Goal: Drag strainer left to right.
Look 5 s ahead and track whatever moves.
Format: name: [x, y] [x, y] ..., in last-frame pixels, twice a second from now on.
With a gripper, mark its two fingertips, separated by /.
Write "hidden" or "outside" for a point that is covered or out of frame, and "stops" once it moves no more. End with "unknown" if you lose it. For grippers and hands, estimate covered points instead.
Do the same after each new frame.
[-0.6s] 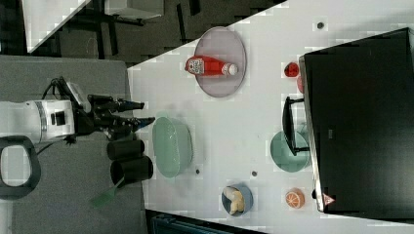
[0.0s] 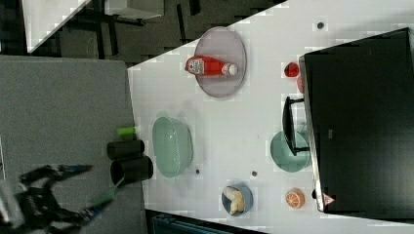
green oval strainer: [172, 146] [172, 146] [172, 146] [174, 146] [179, 147] [185, 147] [192, 144] [201, 141] [216, 141] [231, 140] [238, 139]
robot gripper: [92, 167]/[113, 200] [115, 157]/[127, 184] [132, 149]/[138, 173] [144, 144]/[151, 167] [165, 137]/[173, 160] [185, 130]/[193, 153] [197, 130]/[200, 156] [209, 130]/[209, 159] [226, 129]/[227, 158] [243, 127]/[244, 157] [240, 124]/[243, 153]

